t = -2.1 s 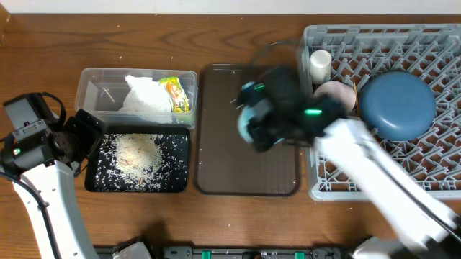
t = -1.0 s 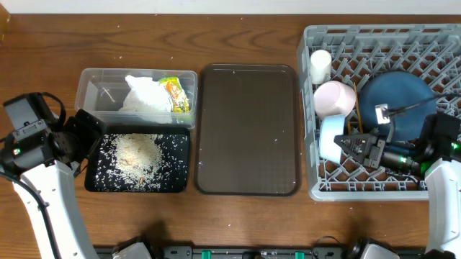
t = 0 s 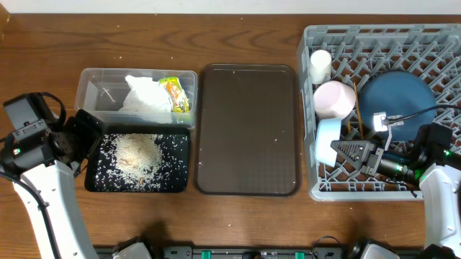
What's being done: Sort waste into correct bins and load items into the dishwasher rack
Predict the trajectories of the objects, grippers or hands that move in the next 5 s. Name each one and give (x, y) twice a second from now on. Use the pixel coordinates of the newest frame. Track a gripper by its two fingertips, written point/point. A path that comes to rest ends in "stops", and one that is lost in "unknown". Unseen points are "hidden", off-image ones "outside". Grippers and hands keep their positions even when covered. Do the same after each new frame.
light blue bowl: (328, 142) (325, 145) (323, 147) (330, 144) (340, 142) (355, 139) (359, 139) (355, 140) (353, 140) (350, 140) (349, 139)
pink bowl: (334, 101) (334, 101) (334, 101) (334, 101) (334, 101) (335, 99) (338, 92) stops
white cup: (320, 66) (320, 66) (320, 66) (320, 66) (320, 66) (321, 64) (326, 58) stops
robot's right gripper: (333, 144)/(333, 144) (332, 146)/(332, 146) (327, 153)/(327, 153) (330, 154)/(330, 154) (336, 156)/(336, 156) (353, 155)/(356, 156) (361, 157)/(369, 165) (361, 156)/(380, 179) (367, 123)/(398, 136) (354, 115)/(387, 123) (335, 121)/(366, 127)

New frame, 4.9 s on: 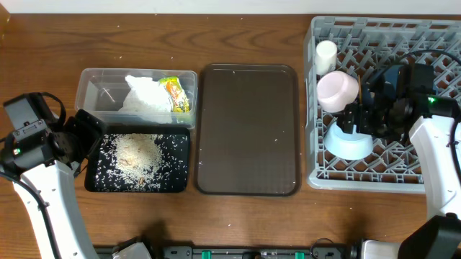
robot's right gripper: (338, 122)/(369, 128) (329, 115)/(360, 118) (303, 108)/(336, 102) (294, 112)/(328, 109) (303, 118)/(315, 118) (308, 130)/(313, 130) (311, 139)/(312, 139) (311, 143)/(314, 142) (286, 107)/(318, 103) (280, 98)/(318, 94) (280, 98)/(317, 94)

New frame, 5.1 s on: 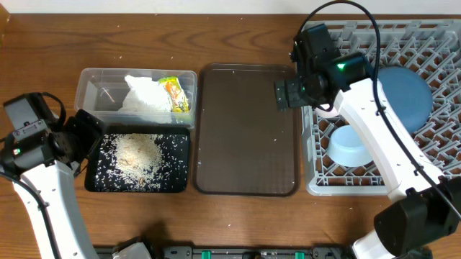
robot's right gripper: (280, 98)/(317, 94) (279, 90)/(316, 86) (278, 12)/outside (359, 73)/(417, 64) (361, 134)/(410, 131) (352, 138)/(396, 137) (353, 138)/(396, 140) (346, 146)/(386, 148) stops

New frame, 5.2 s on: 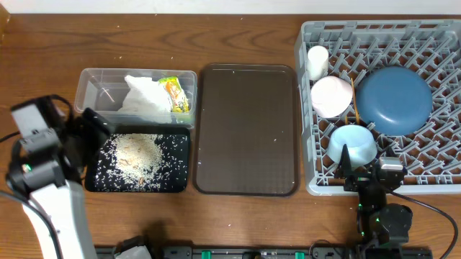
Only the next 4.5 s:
robot's left gripper: (82, 152)/(106, 122) (120, 136)/(151, 121) (127, 144)/(155, 136) (132, 146)/(159, 140) (130, 147)/(166, 147) (126, 147)/(163, 148) stops

